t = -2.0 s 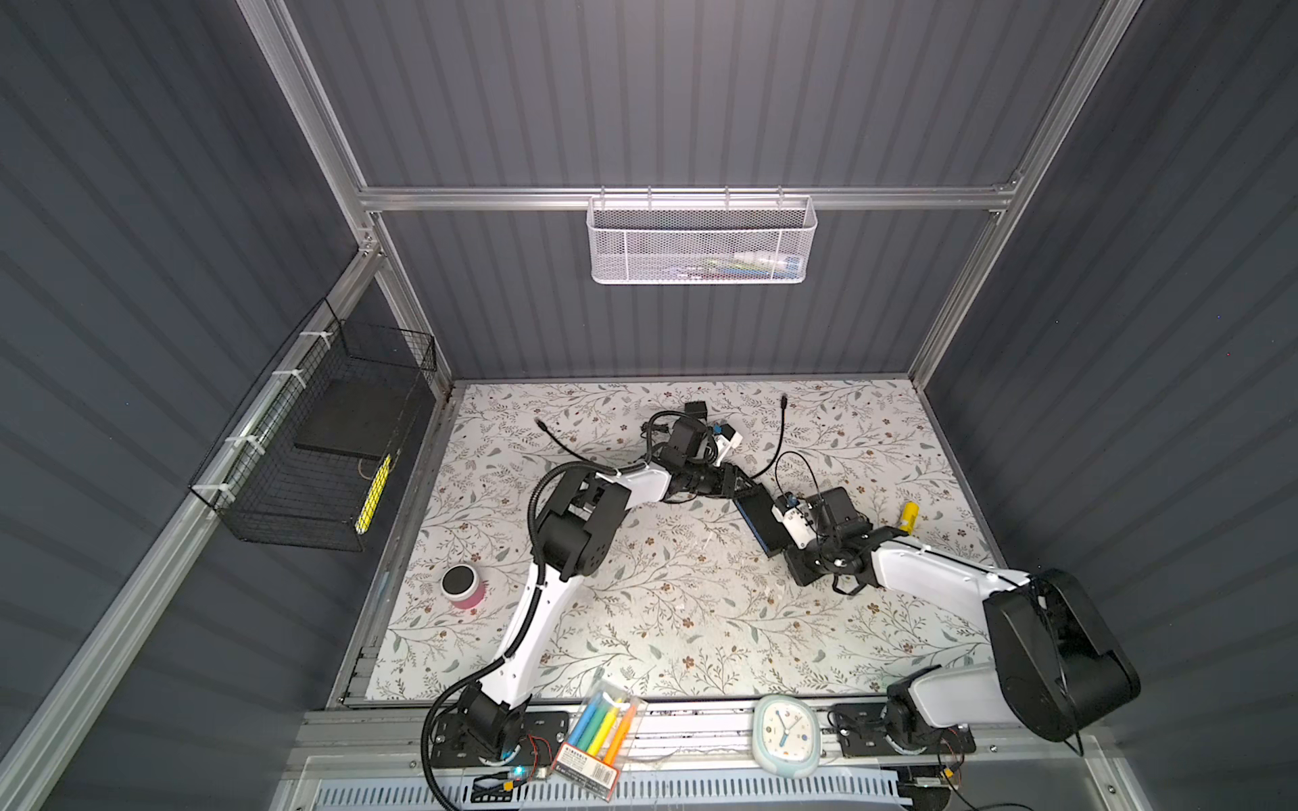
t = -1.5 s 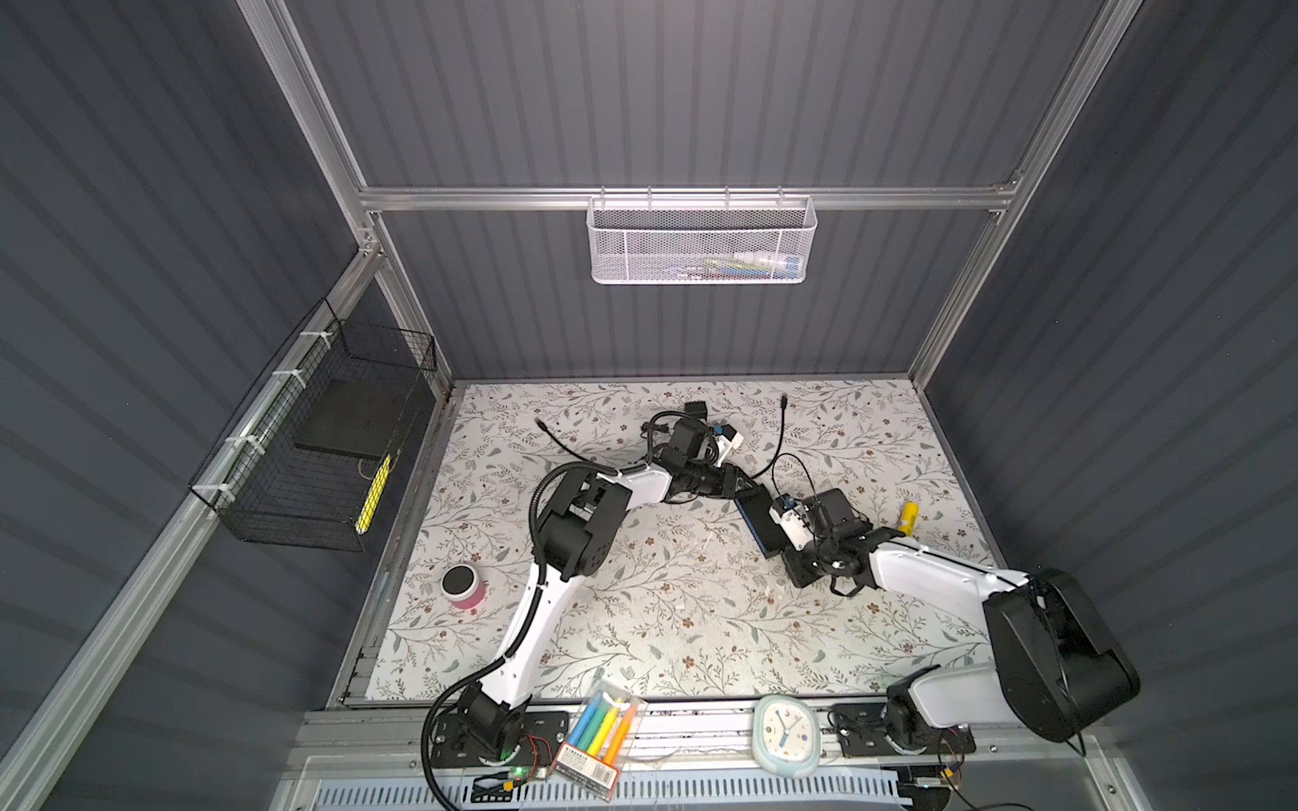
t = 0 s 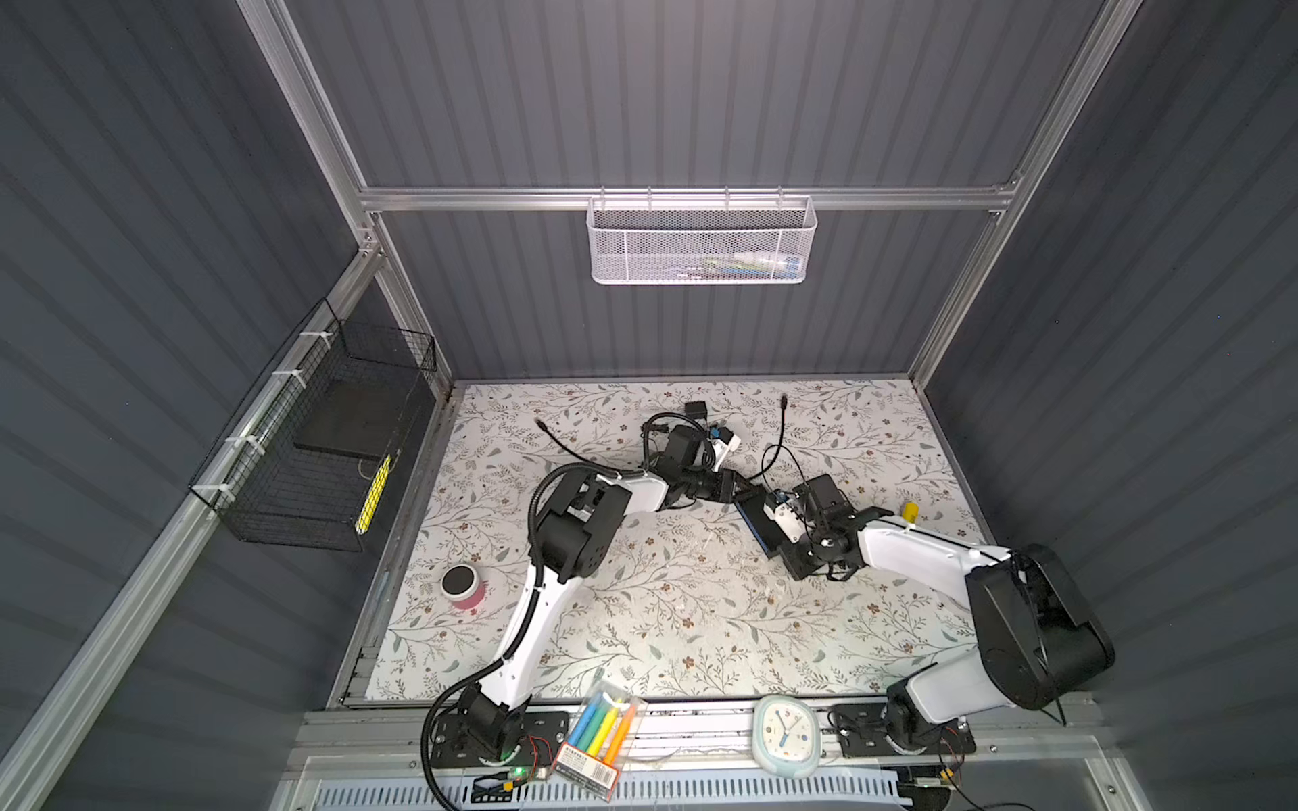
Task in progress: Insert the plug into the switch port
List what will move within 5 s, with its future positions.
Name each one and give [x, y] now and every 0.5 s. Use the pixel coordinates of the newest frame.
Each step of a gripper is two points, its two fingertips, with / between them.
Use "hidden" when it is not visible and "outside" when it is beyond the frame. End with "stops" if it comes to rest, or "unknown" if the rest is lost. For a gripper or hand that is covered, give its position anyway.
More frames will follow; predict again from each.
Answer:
robot's right gripper: [787, 557]/[788, 557] [787, 557]/[788, 556] [788, 555]/[789, 555] [787, 552]/[788, 551] [788, 549]/[789, 549] [791, 548]/[792, 547] [793, 519]/[804, 512] [805, 557]/[817, 548] [802, 560]/[812, 551] stops

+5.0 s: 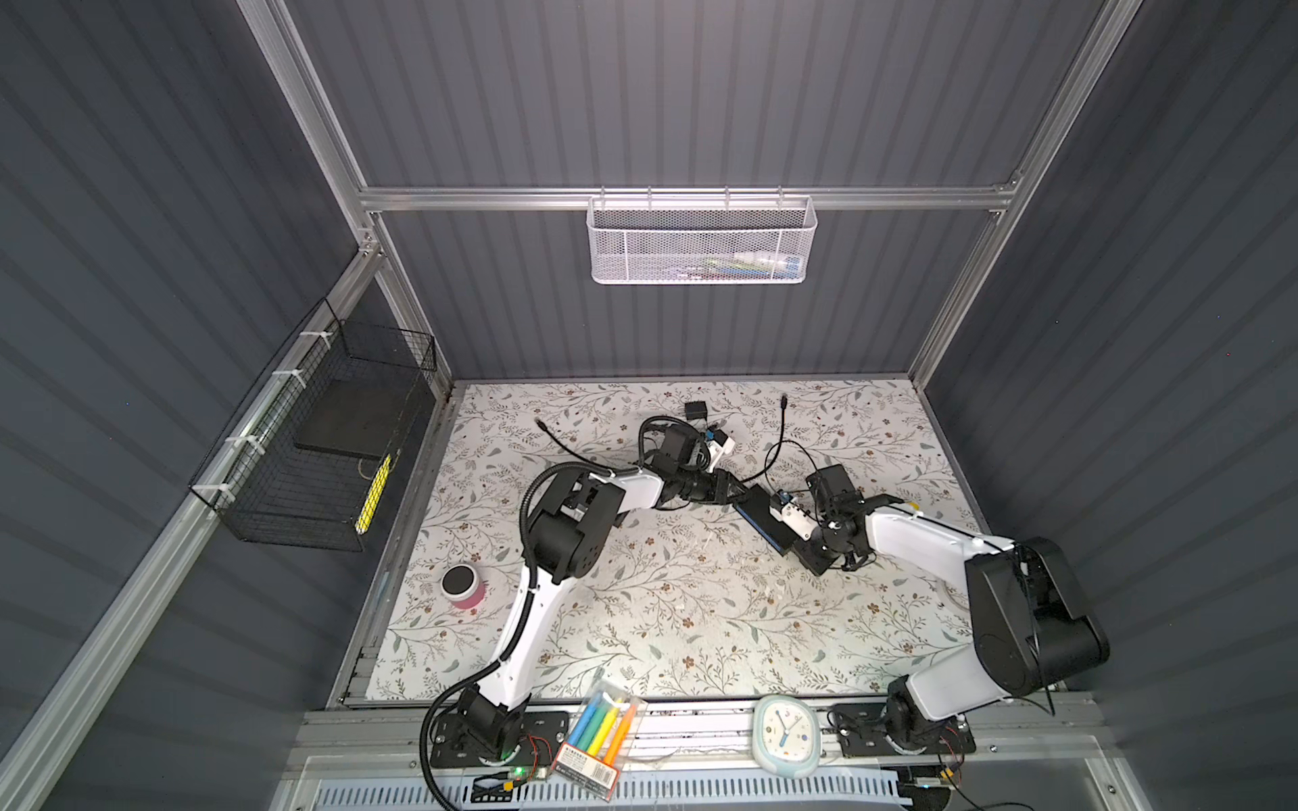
robot's right gripper: [801, 557]/[805, 554] [802, 557]/[803, 556] [802, 556]/[803, 555] [802, 556]/[802, 556] [802, 554]/[803, 554] [799, 551]/[800, 551] [796, 548]/[801, 544] [815, 522]/[827, 518] [810, 543]/[827, 549] [800, 528]/[817, 538] [797, 528]/[811, 539]

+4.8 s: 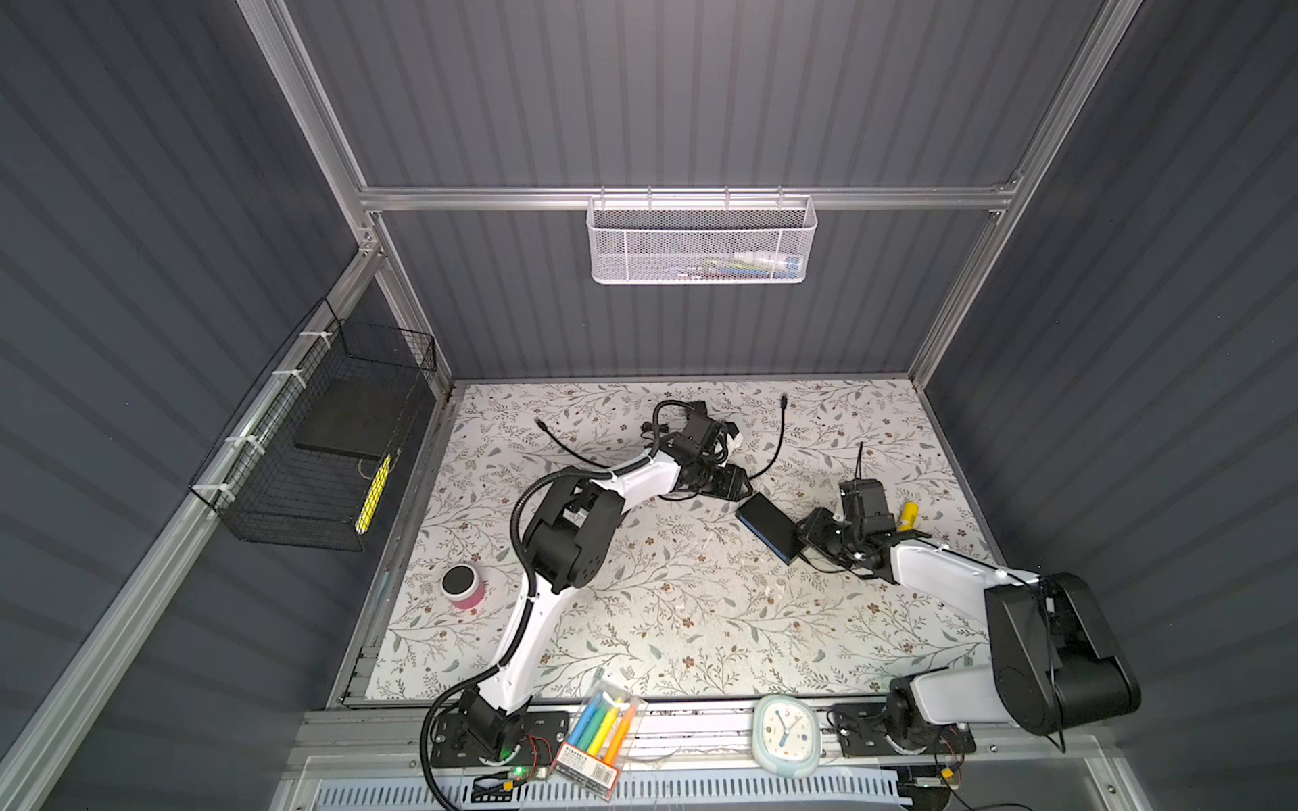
black network switch: [773, 527] [771, 527] [771, 527] [767, 527] [746, 523] [732, 517] stops
robot's left gripper: [732, 488]/[751, 491] [736, 489]/[756, 493] [740, 490]/[757, 493] [738, 492]/[755, 495] [714, 502]/[733, 503] [687, 512]/[708, 509] [610, 454]/[641, 447] [549, 499]/[579, 486] stops
robot's right gripper: [798, 527]/[814, 539] [798, 532]/[813, 543] [803, 540]/[819, 552] [791, 534]/[804, 546] [771, 517]/[781, 524] [761, 495]/[772, 498] [724, 472]/[737, 463] [654, 490]/[662, 478] [649, 496]/[656, 485] [646, 493]/[646, 491] [665, 456]/[665, 454]

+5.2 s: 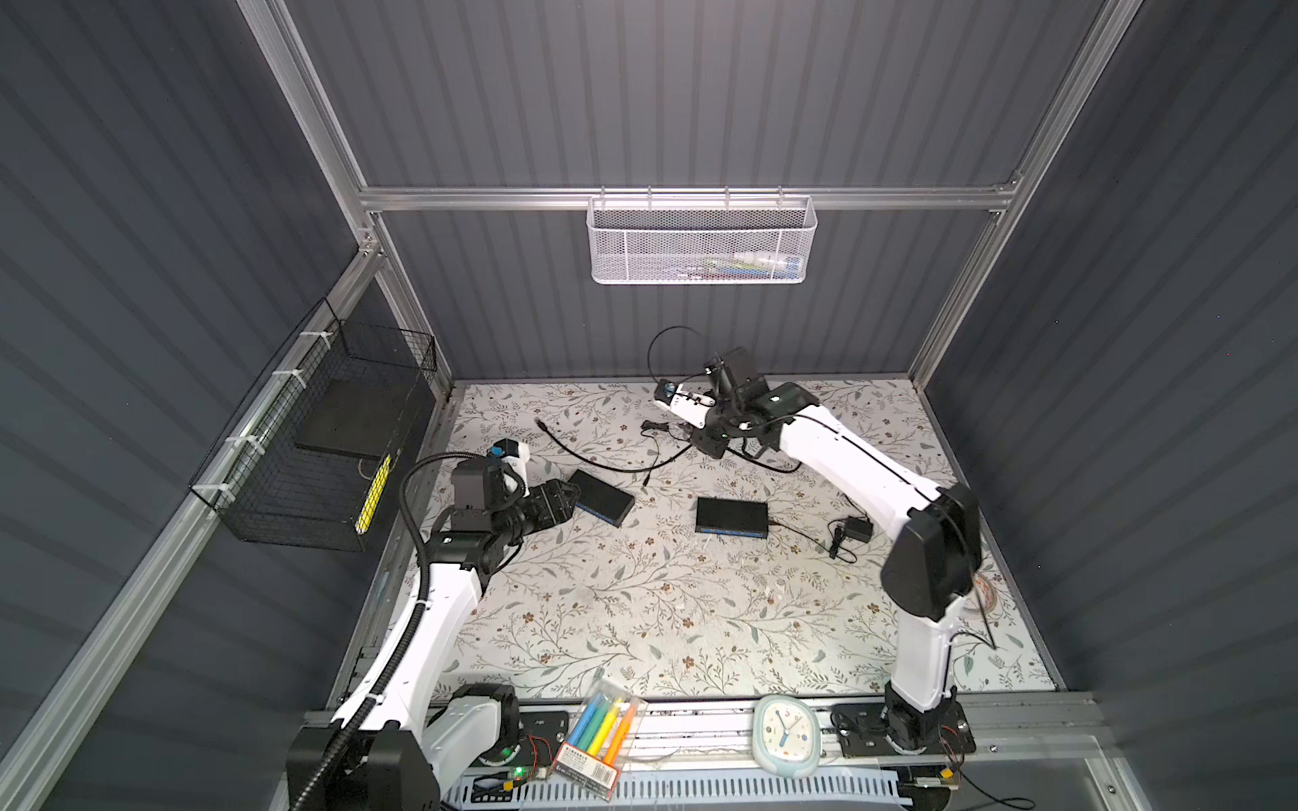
black ethernet cable with plug: [767, 464] [795, 560] stops
robot's left gripper: [549, 500]/[577, 490] [646, 502]/[670, 507] [689, 507]/[702, 512] [698, 512]/[706, 516] [704, 512]/[706, 513] [704, 508]/[706, 509] [700, 508]/[702, 508] [697, 510]/[699, 511] stops
robot's right gripper: [687, 432]/[687, 430] [714, 530]/[715, 528] [712, 530]/[713, 529] [707, 531]/[708, 530] [706, 529]/[707, 528] [708, 527]/[713, 519] [721, 536]/[729, 523] [703, 536]/[712, 523] [694, 532]/[698, 526] stops

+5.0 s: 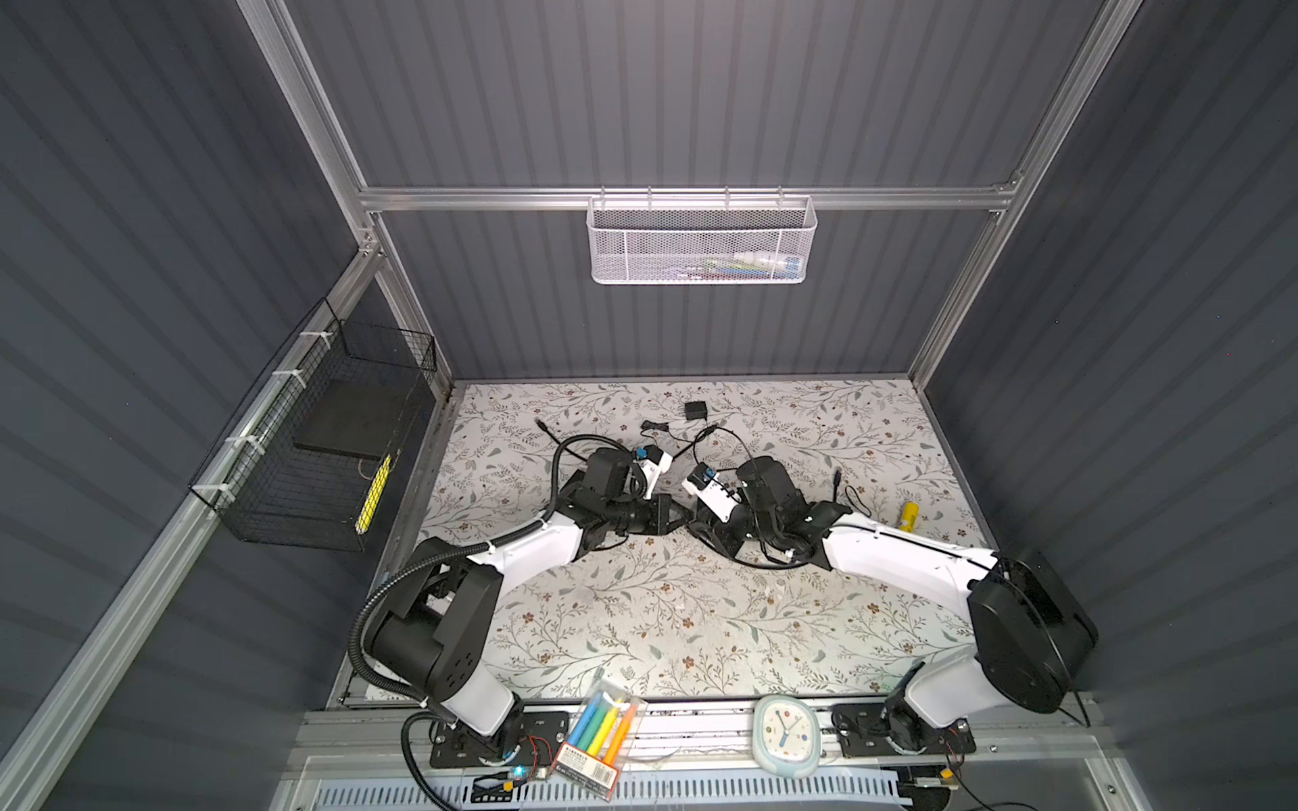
black ethernet cable with plug: [793, 562] [793, 562] [793, 562] [793, 562] [795, 562] [823, 571] [831, 573] [832, 571] stops
robot's left gripper: [691, 516]/[693, 516] [690, 516]/[692, 516] [691, 515]/[693, 515] [692, 514]/[693, 514] [689, 512]/[694, 512] [697, 453]/[709, 454] [719, 478]/[730, 479] [725, 482]/[734, 484] [720, 501]/[728, 502] [720, 500]/[727, 501] [710, 463]/[720, 465]
robot's right gripper: [691, 527]/[698, 517] [688, 538]/[695, 528] [691, 538]/[694, 534] [690, 537]/[695, 529] [693, 535]/[696, 531] [729, 563]/[732, 560] [746, 571]/[750, 569] [746, 562]/[751, 561] [750, 557]/[754, 556] [754, 559]/[758, 558] [760, 556]/[765, 555]

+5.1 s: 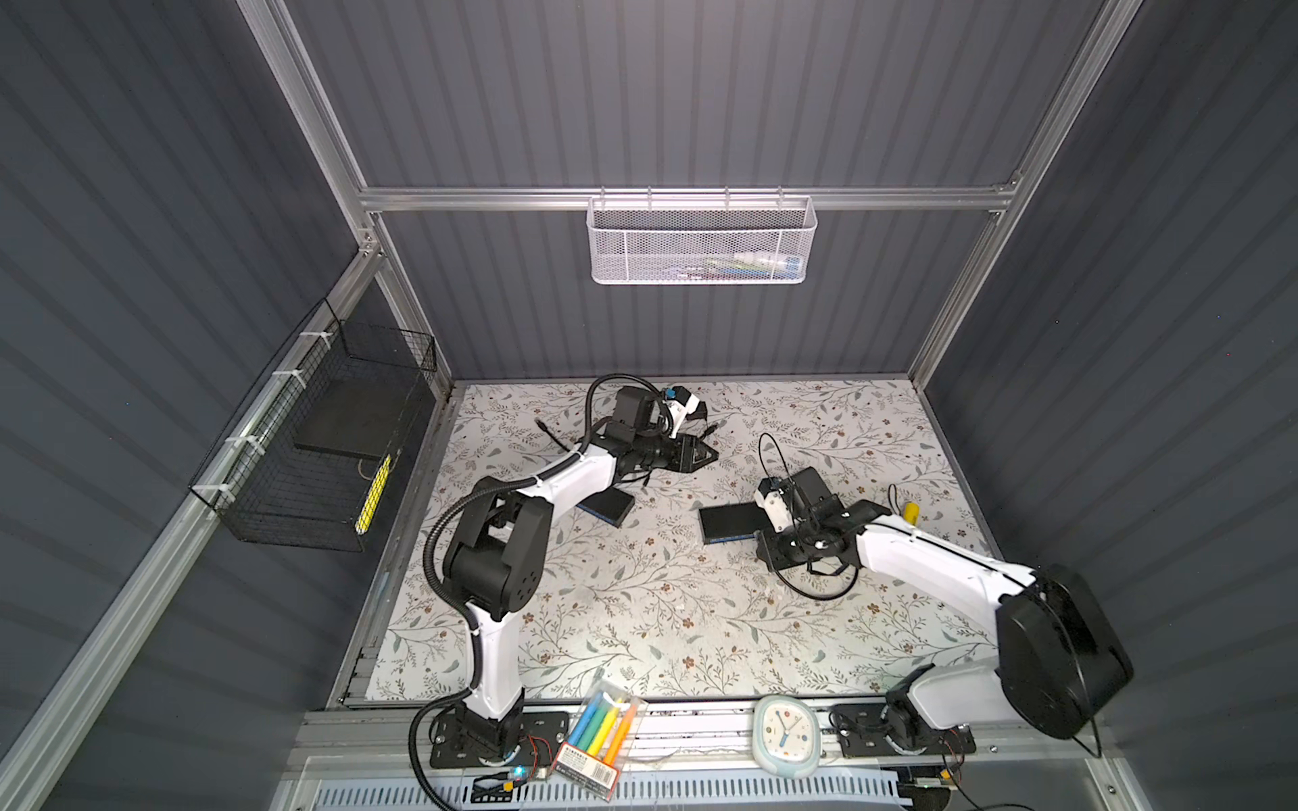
robot's left gripper: [708, 455]/[718, 457] [727, 505]/[736, 505] [734, 513]/[741, 512] [740, 520]/[746, 519] [746, 516]/[747, 516] [746, 515]/[747, 514] [747, 515]/[747, 515] [747, 515]/[747, 515] [745, 516]/[748, 515] [723, 463]/[738, 463] [719, 490]/[734, 491]

